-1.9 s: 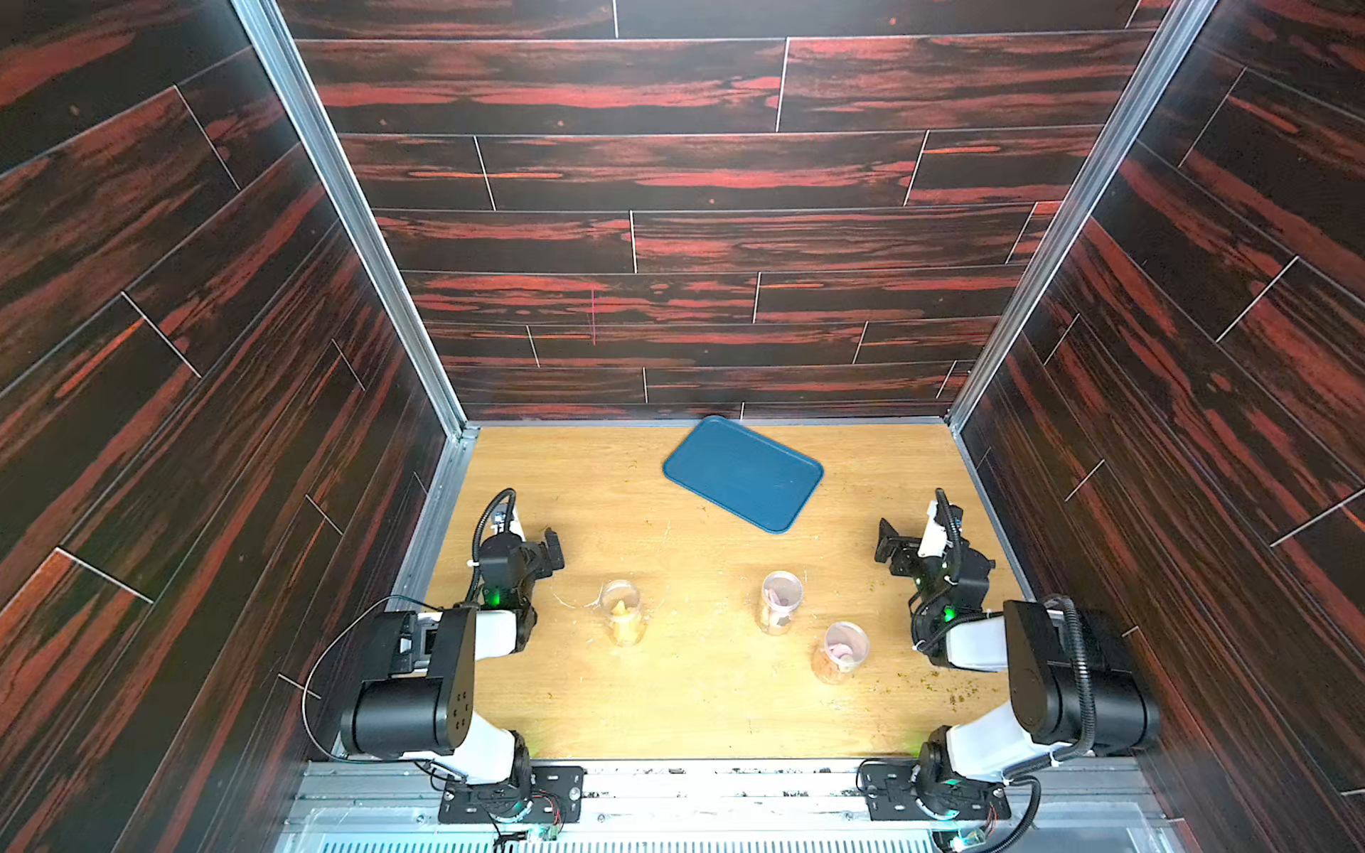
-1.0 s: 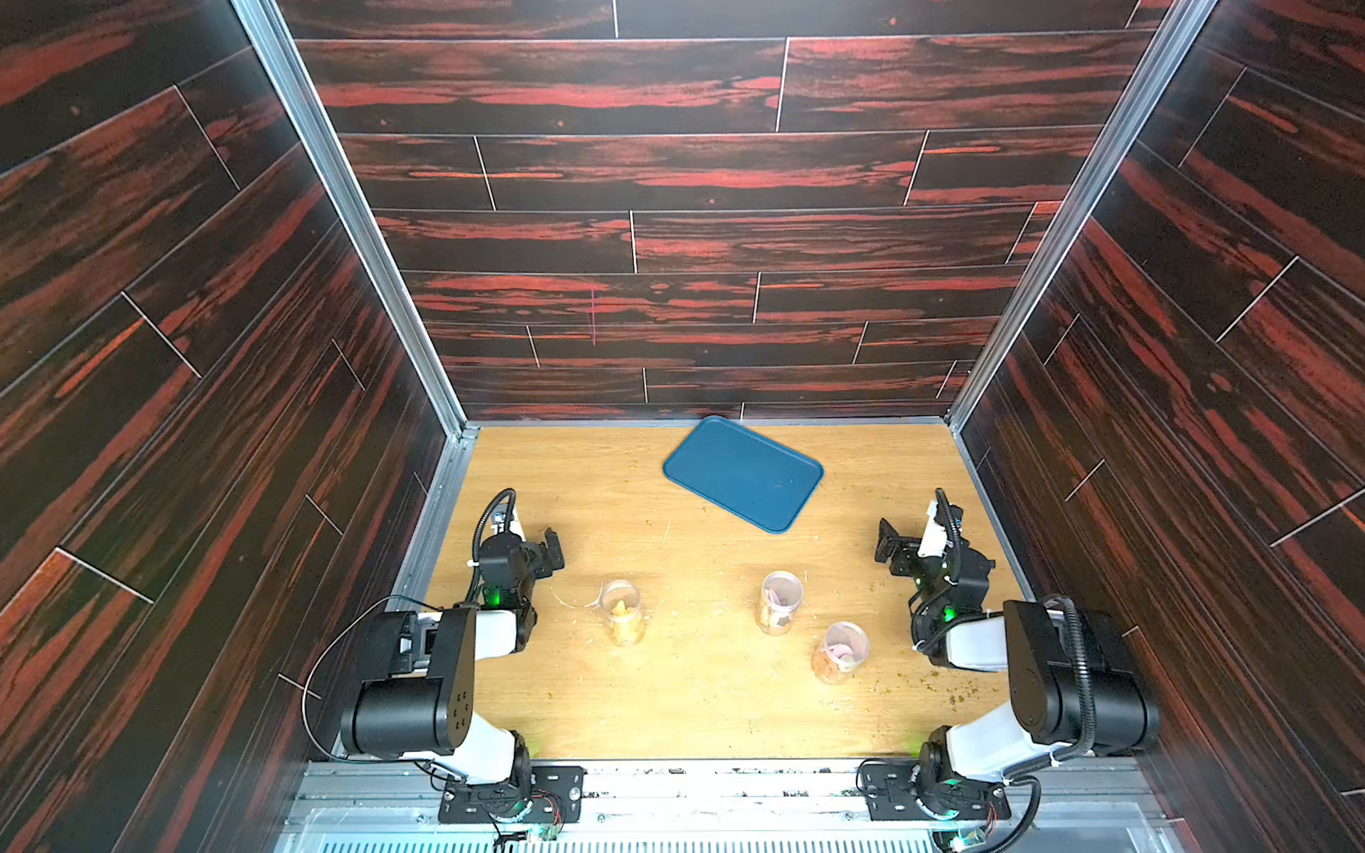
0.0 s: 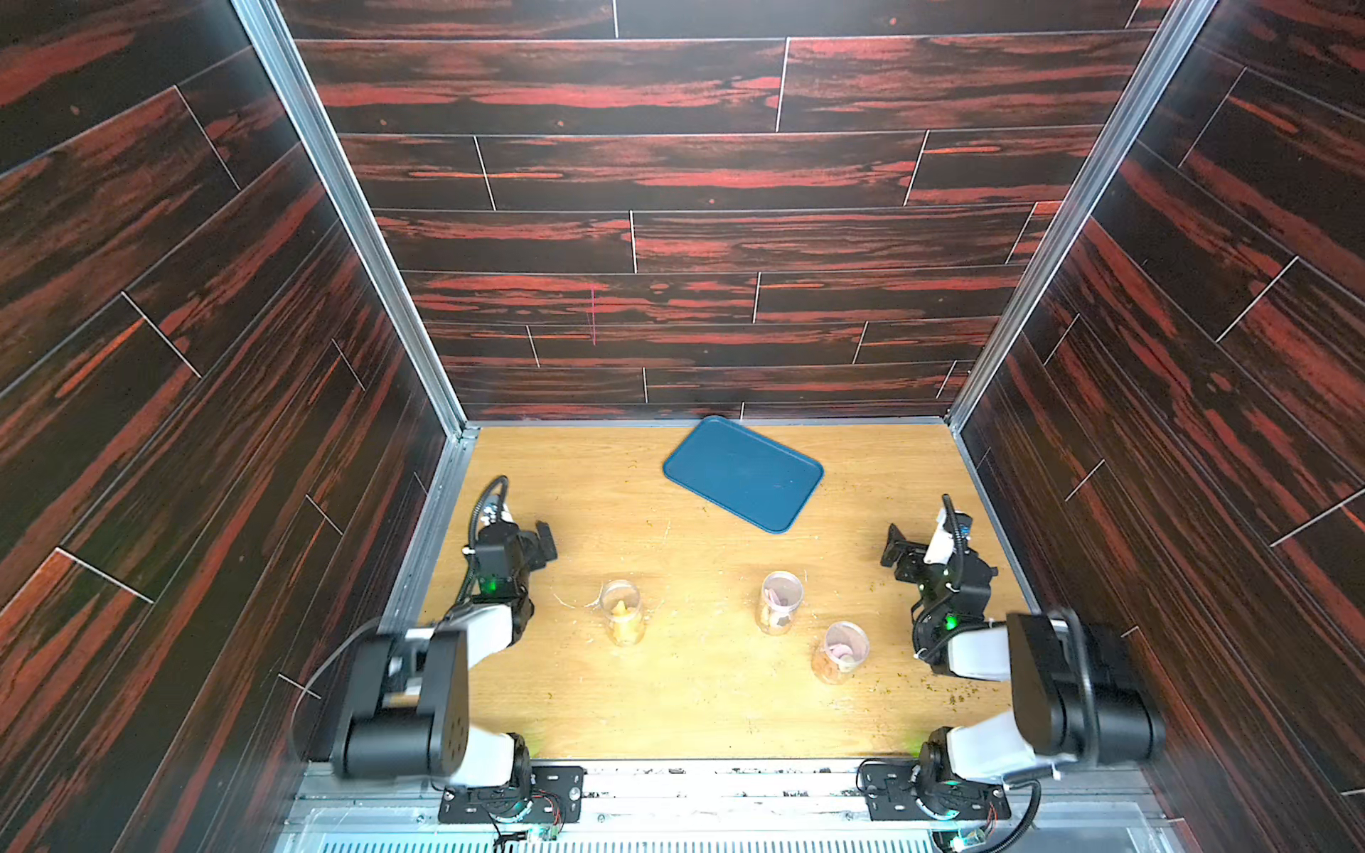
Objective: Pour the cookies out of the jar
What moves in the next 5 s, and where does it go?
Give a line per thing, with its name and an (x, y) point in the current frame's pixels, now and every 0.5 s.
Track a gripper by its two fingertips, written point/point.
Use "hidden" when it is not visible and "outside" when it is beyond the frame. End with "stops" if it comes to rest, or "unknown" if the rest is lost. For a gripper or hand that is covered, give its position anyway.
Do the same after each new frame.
blue tray: (742, 473) (742, 473) (742, 473) (742, 473) (742, 473) (742, 473) (741, 491) (742, 516) stops
robot's left gripper: (486, 540)/(538, 525) (451, 543)/(500, 508) (478, 547)/(521, 509) (510, 566)/(553, 532) (514, 578)/(558, 543) (513, 579)/(559, 545) (514, 584)/(559, 550) (517, 581)/(560, 546) (517, 560)/(563, 530) (534, 549)/(583, 525) (531, 559)/(581, 536)
robot's right gripper: (897, 522)/(948, 533) (941, 431)/(985, 461) (868, 460)/(907, 488) (806, 465)/(844, 488) (761, 453)/(793, 476) (723, 463)/(754, 484) (706, 505)/(739, 520) (729, 547)/(768, 559) (762, 490)/(806, 498) (755, 511)/(805, 510) (682, 481)/(723, 487)

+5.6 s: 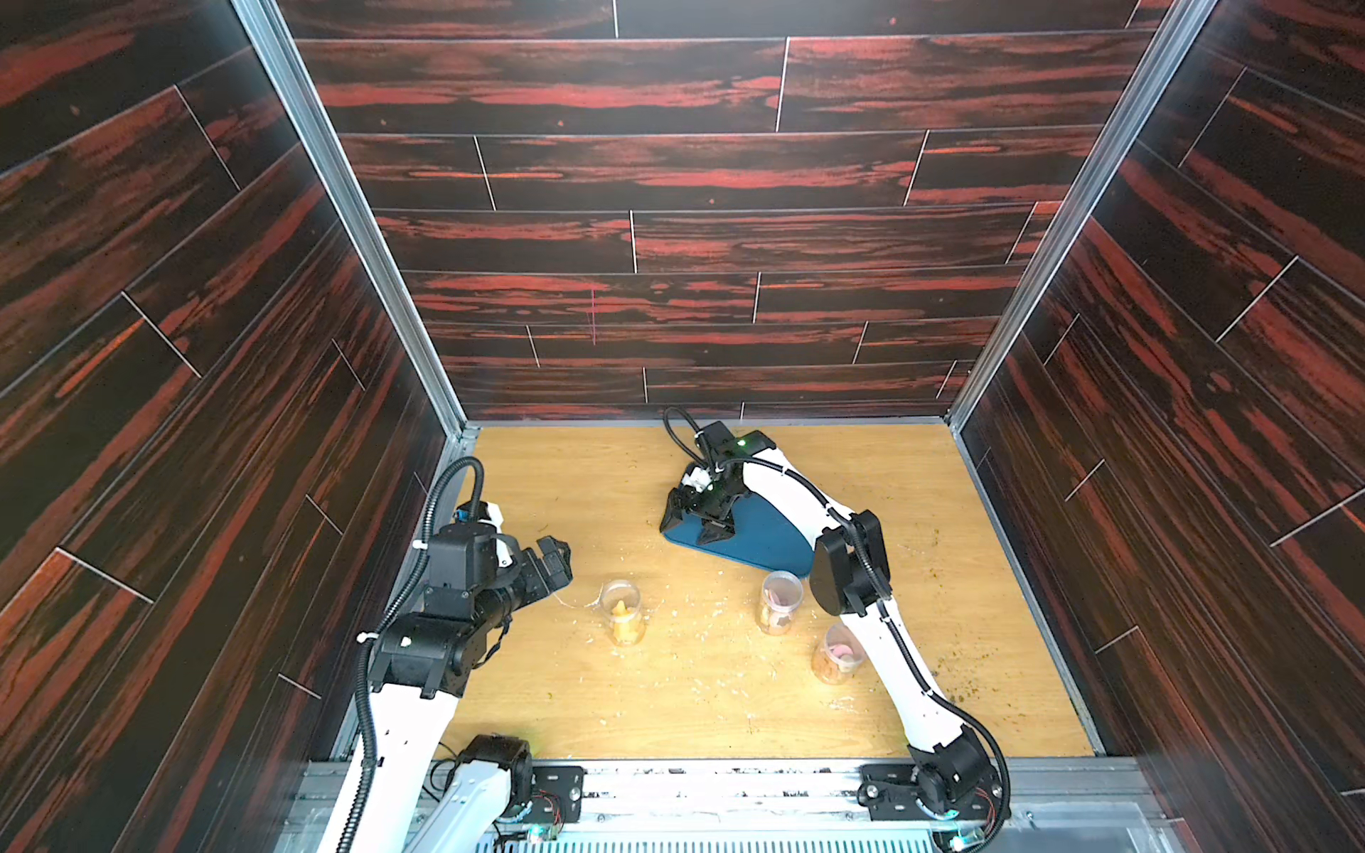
robot's left gripper: (514, 573)/(567, 549) (515, 578)/(568, 553) (515, 577)/(567, 552) (528, 537)/(578, 514) (553, 539)/(600, 519) (551, 544)/(599, 524) (545, 551)/(594, 531) (542, 553)/(592, 532) (540, 556)/(589, 533) (537, 562)/(586, 538) (550, 558)/(597, 536)
robot's right gripper: (658, 525)/(694, 535) (644, 548)/(682, 555) (647, 524)/(689, 525) (753, 517)/(807, 512) (784, 588)/(842, 585) (752, 590)/(806, 583) (759, 602)/(808, 593) (761, 603)/(804, 595) (766, 602)/(802, 595) (766, 601)/(801, 594) (765, 582)/(801, 582)

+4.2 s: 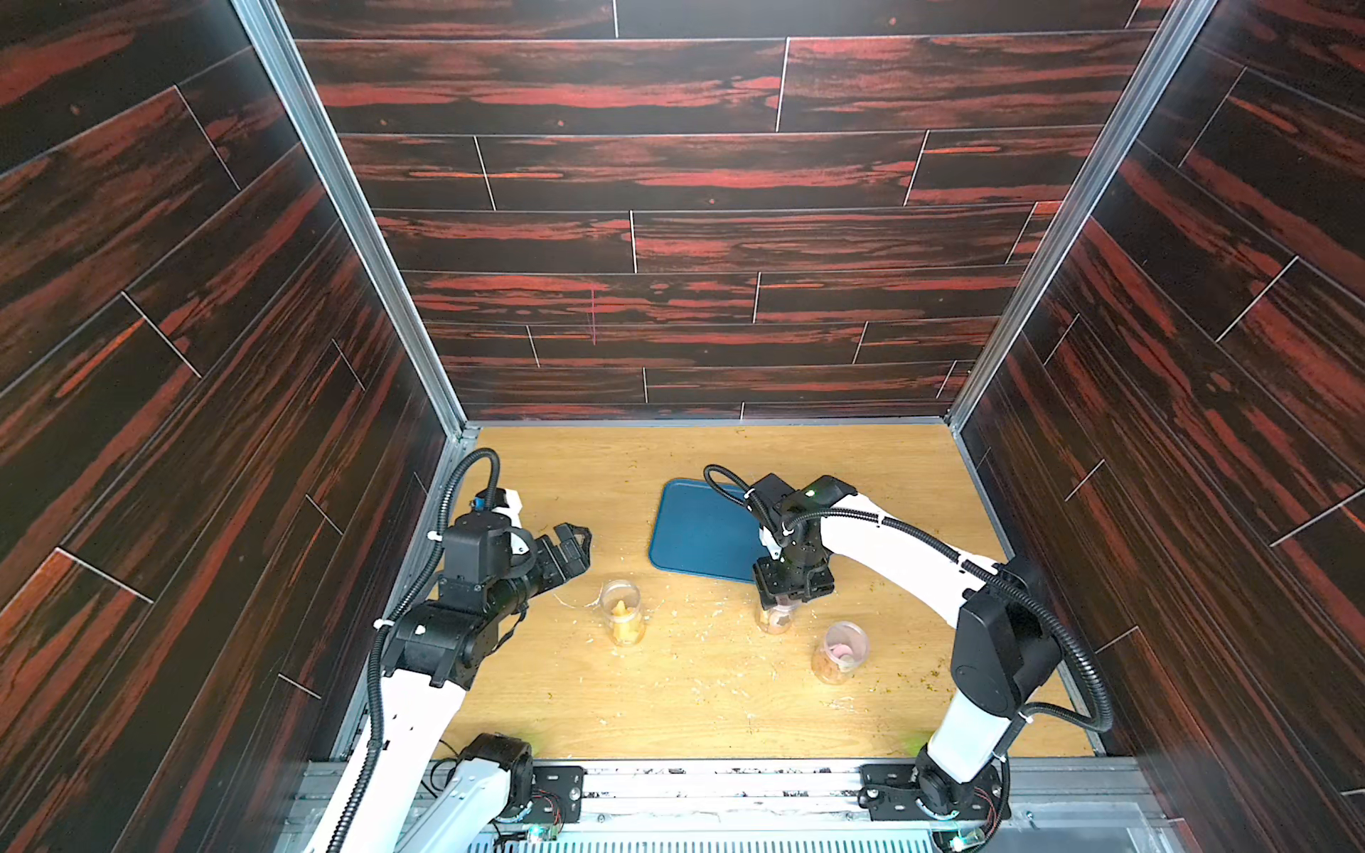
clear cookie jar: (781, 601) (779, 598) (763, 564) (748, 534) (742, 528) (738, 525) (735, 517) (729, 500) (721, 495) stops
clear round lid: (783, 586) (786, 582) (782, 548) (776, 519) (773, 513) (772, 511) (771, 508) (765, 495) (757, 490) stops
robot's left gripper: (538, 557)/(587, 534) (539, 564)/(588, 539) (564, 551)/(609, 531) (588, 540)/(631, 526) (601, 537)/(647, 541) (602, 536)/(649, 540) (621, 541)/(656, 508) (652, 520)/(648, 468) (689, 511)/(676, 460) (703, 499)/(691, 457) (704, 502)/(692, 459)
robot's right gripper: (767, 602)/(802, 595) (765, 599)/(801, 593) (761, 550)/(794, 555) (748, 520)/(777, 532) (748, 517)/(775, 530) (744, 518)/(770, 532) (743, 511)/(767, 526) (740, 491)/(760, 508) (722, 486)/(741, 503) stops

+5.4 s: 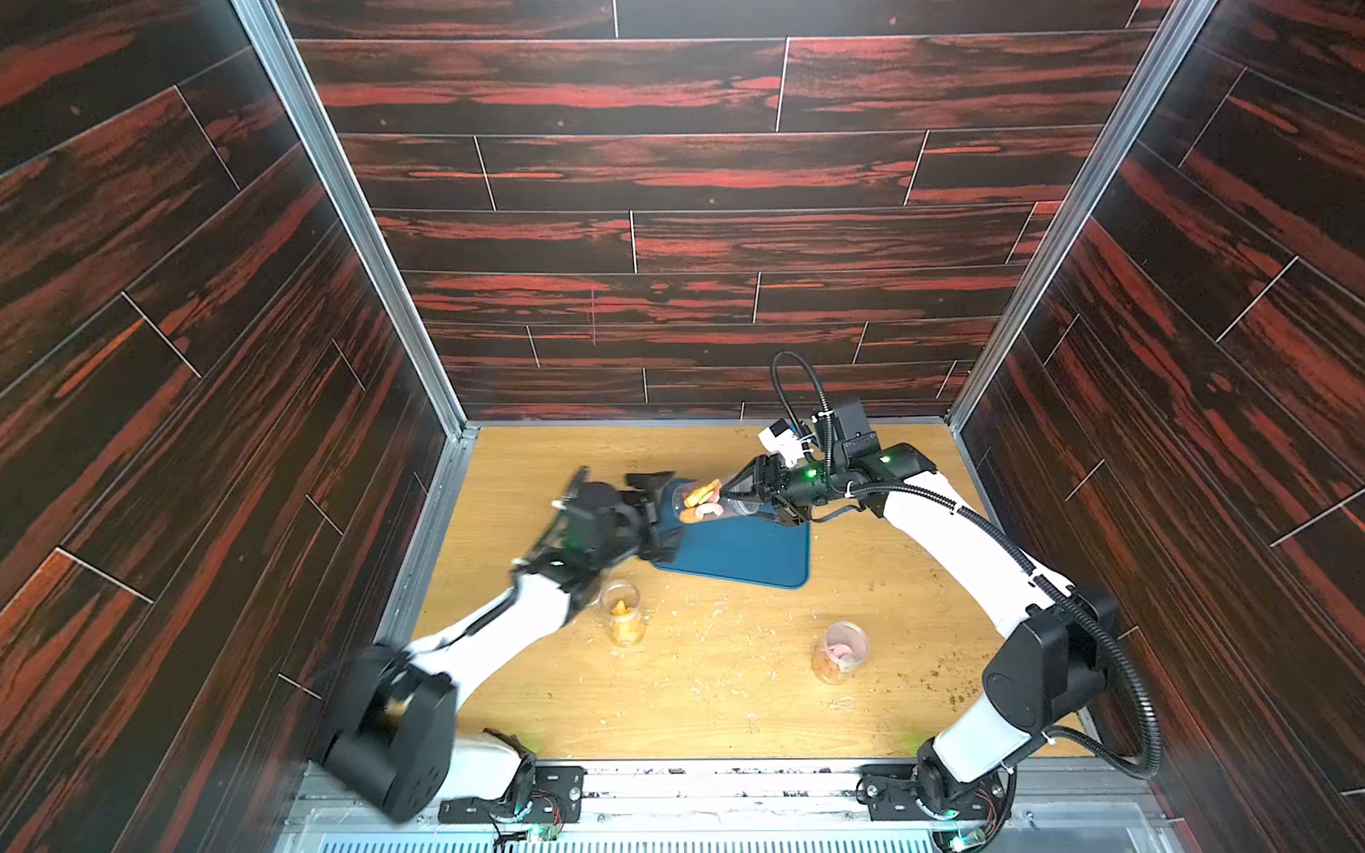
clear cookie jar: (717, 499) (717, 477) (706, 483) (691, 510) (693, 513) (694, 516) (694, 519) (692, 520) (690, 522) stops
clear round lid: (753, 493) (755, 470) (743, 471) (727, 493) (727, 498) (727, 502) (725, 505) (719, 505) stops
robot's left gripper: (681, 525)/(671, 473) (612, 487)/(665, 502) (639, 490)/(671, 540) (655, 498)/(674, 546) (660, 504)/(674, 545) (663, 509)/(676, 549) (670, 520)/(681, 559) (666, 522)/(679, 560) stops
robot's right gripper: (722, 492)/(743, 508) (730, 450)/(751, 465) (712, 477)/(735, 492) (691, 495)/(715, 509) (690, 500)/(712, 516) (688, 500)/(712, 518) (685, 492)/(715, 514) (703, 480)/(737, 503) (715, 480)/(745, 504) (699, 494)/(730, 517) (697, 500)/(722, 518)

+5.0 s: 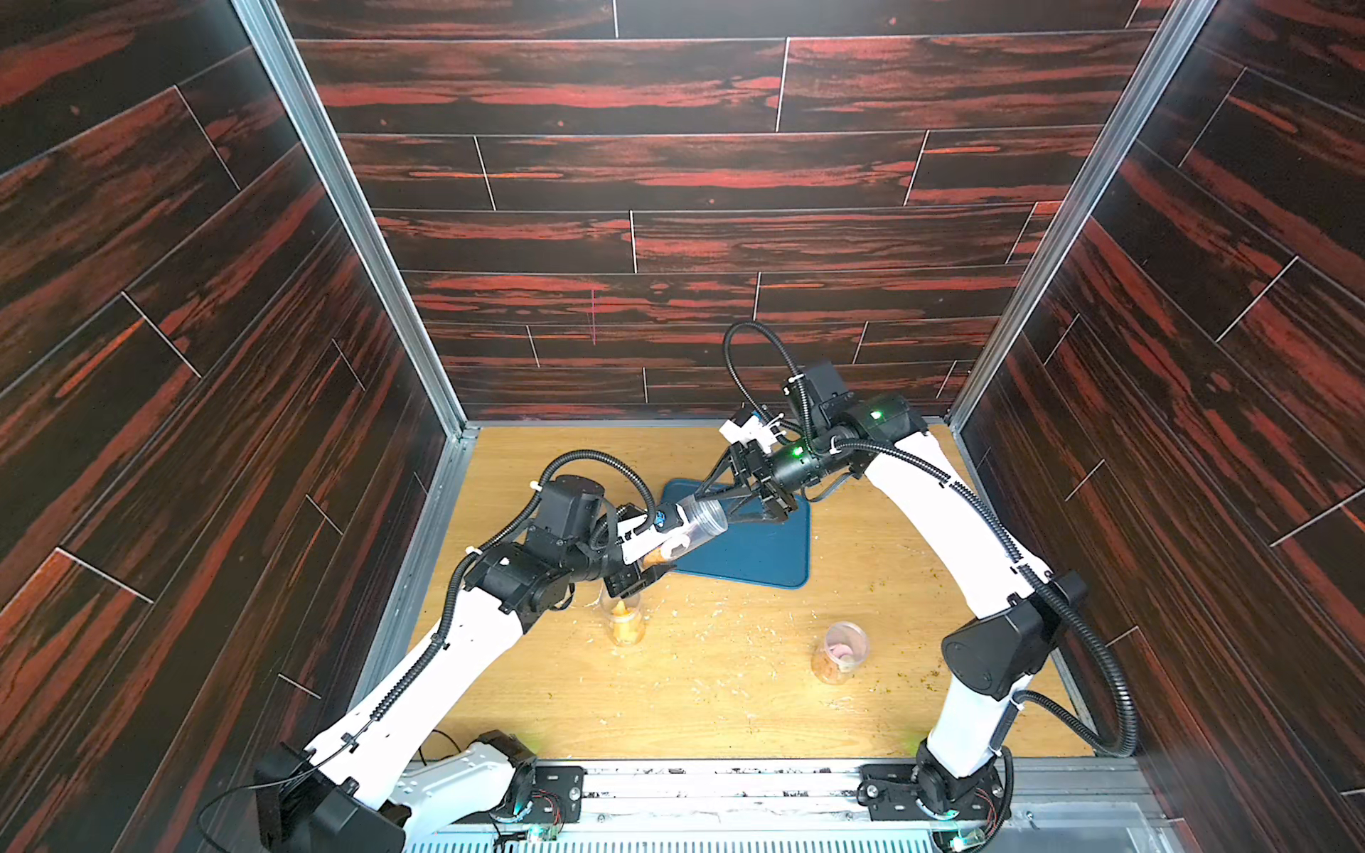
clear round lid: (712, 512) (712, 512) (712, 512) (712, 512) (713, 511) (714, 509) (716, 508) (719, 508) (719, 510) (721, 512) (744, 603)
robot's right gripper: (697, 500)/(722, 518) (696, 502)/(721, 520) (695, 503)/(717, 519) (693, 509)/(710, 520) (700, 513)/(715, 510) (702, 515)/(715, 501) (701, 516)/(713, 499) (709, 521)/(719, 497) (712, 534)/(716, 500) (713, 533)/(720, 490) (744, 511)/(754, 473)

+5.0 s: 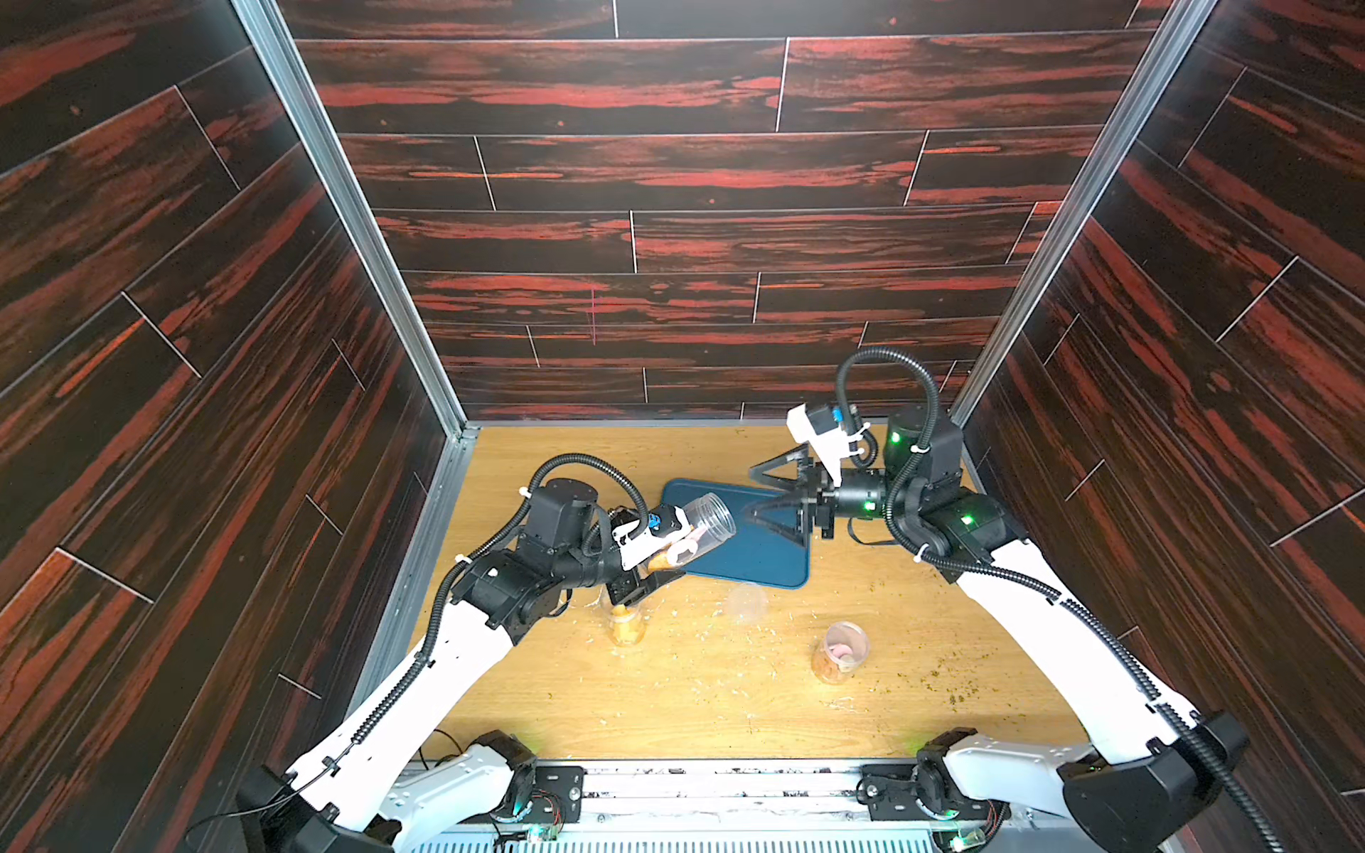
clear round lid: (744, 603) (786, 698) stops
robot's left gripper: (667, 532)/(682, 573) (665, 530)/(680, 570) (655, 526)/(674, 562) (647, 533)/(660, 568) (659, 516)/(665, 550) (663, 521)/(667, 555) (655, 520)/(655, 553) (667, 514)/(663, 546) stops
robot's right gripper: (744, 511)/(754, 473) (759, 487)/(788, 495) (774, 511)/(809, 525) (778, 519)/(814, 533) (787, 519)/(822, 534) (785, 526)/(818, 543) (778, 531)/(810, 548) stops

